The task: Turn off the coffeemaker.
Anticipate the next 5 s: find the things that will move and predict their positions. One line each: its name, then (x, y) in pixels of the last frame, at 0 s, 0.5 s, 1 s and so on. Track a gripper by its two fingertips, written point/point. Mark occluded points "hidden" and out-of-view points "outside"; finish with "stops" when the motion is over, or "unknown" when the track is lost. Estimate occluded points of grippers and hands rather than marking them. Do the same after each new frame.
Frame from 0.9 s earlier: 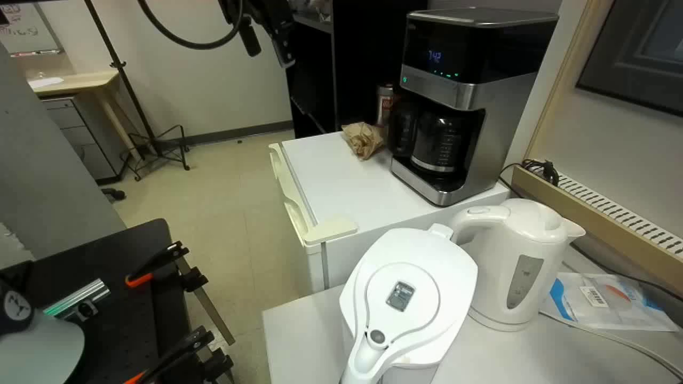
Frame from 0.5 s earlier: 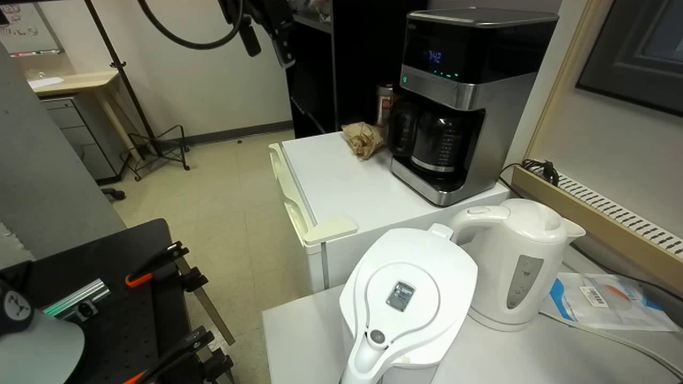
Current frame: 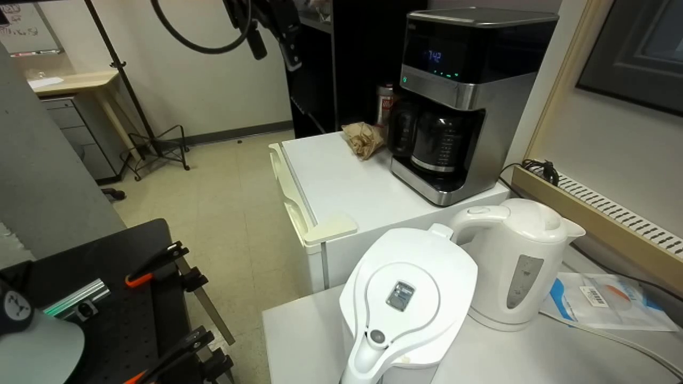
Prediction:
gripper: (295, 68)/(265, 60) (325, 69)/(301, 66) (355, 72)/(350, 72) (384, 75)/(383, 75) (396, 79)/(396, 79) (401, 86)/(401, 86) (401, 86)/(401, 86) (402, 86)/(401, 86) (403, 80)/(403, 80) (397, 85)/(397, 85) (370, 83)/(370, 84)

